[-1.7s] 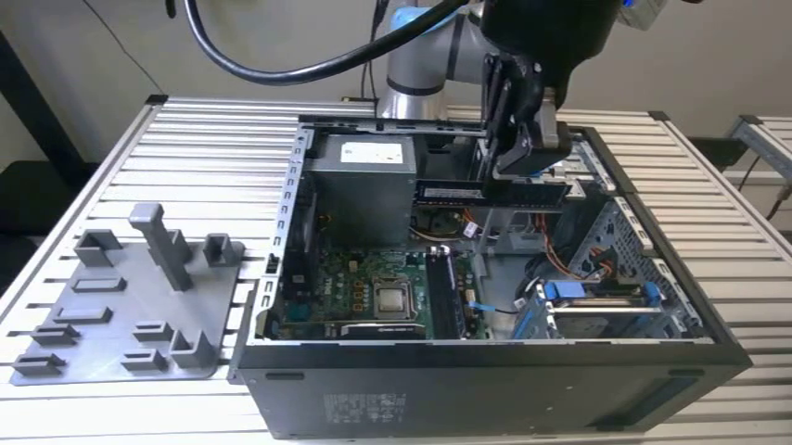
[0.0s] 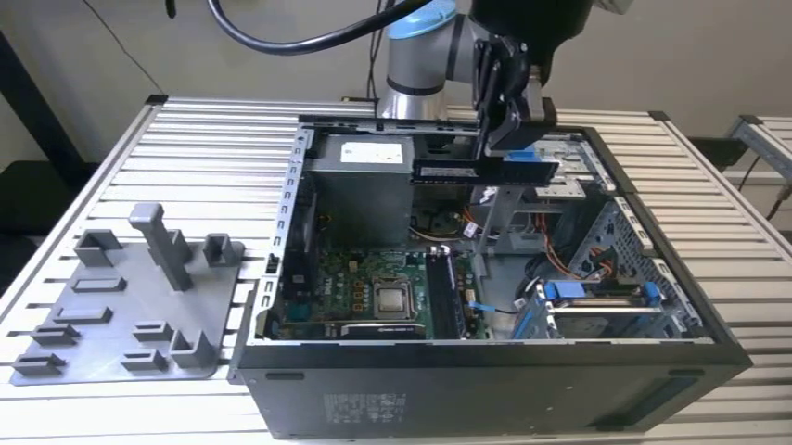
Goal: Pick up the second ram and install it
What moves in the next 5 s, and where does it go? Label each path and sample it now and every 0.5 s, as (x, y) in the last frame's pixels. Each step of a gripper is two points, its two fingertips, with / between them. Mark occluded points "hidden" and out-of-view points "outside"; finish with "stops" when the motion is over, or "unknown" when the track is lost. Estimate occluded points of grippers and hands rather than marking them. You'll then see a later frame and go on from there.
dark blue RAM stick: (484, 173) (482, 167) (480, 161) (478, 155) (476, 148) (474, 143) (473, 138) (472, 135) (471, 132) stops
gripper: (484, 166)/(485, 169) (482, 162)/(483, 164) (480, 156)/(481, 158) (477, 148)/(478, 150) (475, 142)/(476, 144) (473, 136)/(474, 138) (471, 132)/(472, 134) (470, 128)/(471, 130) (469, 125)/(469, 127) stops

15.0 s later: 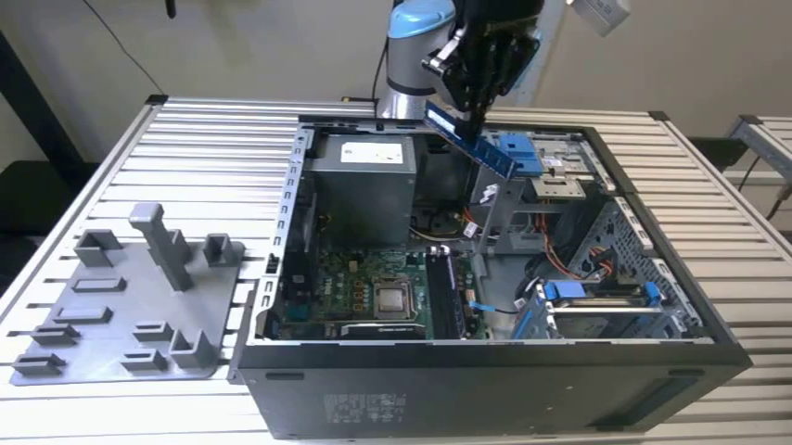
dark blue RAM stick: (469, 138) (469, 139) (469, 141) (468, 143) (468, 145) (468, 147) (468, 149) stops

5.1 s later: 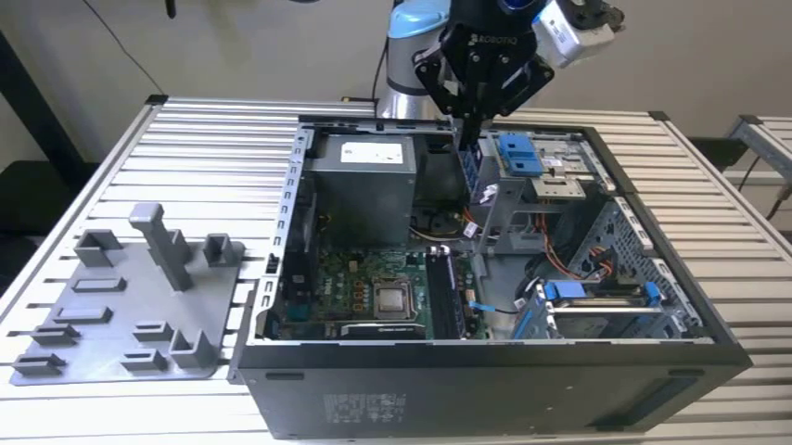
dark blue RAM stick: (468, 156) (468, 157) (468, 160) (468, 165) (468, 170) (468, 175) (468, 180) (468, 185) (467, 188) (467, 191) (465, 195)
gripper: (466, 144)/(462, 144) (466, 144)/(462, 144) (466, 149)/(462, 149) (467, 158)/(463, 157) (467, 164)/(464, 164) (468, 170)/(464, 170) (467, 174)/(463, 174) (466, 176)/(463, 176) (466, 178)/(462, 178) (466, 181)/(462, 181) (465, 184)/(462, 184)

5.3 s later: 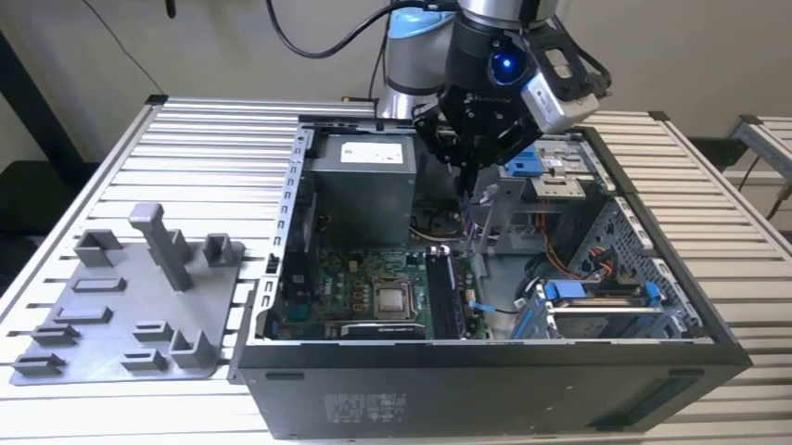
dark blue RAM stick: (465, 199) (464, 203) (463, 208) (462, 214) (460, 220) (457, 227) (455, 232) (454, 237) (452, 242) (451, 246) (449, 250)
gripper: (465, 188)/(461, 188) (464, 194)/(460, 194) (463, 200)/(460, 200) (463, 203)/(460, 203) (459, 210)/(456, 210) (457, 216)/(454, 216) (456, 222)/(453, 222) (456, 224)/(452, 224) (454, 229)/(451, 229) (452, 234)/(449, 234) (451, 238)/(447, 238)

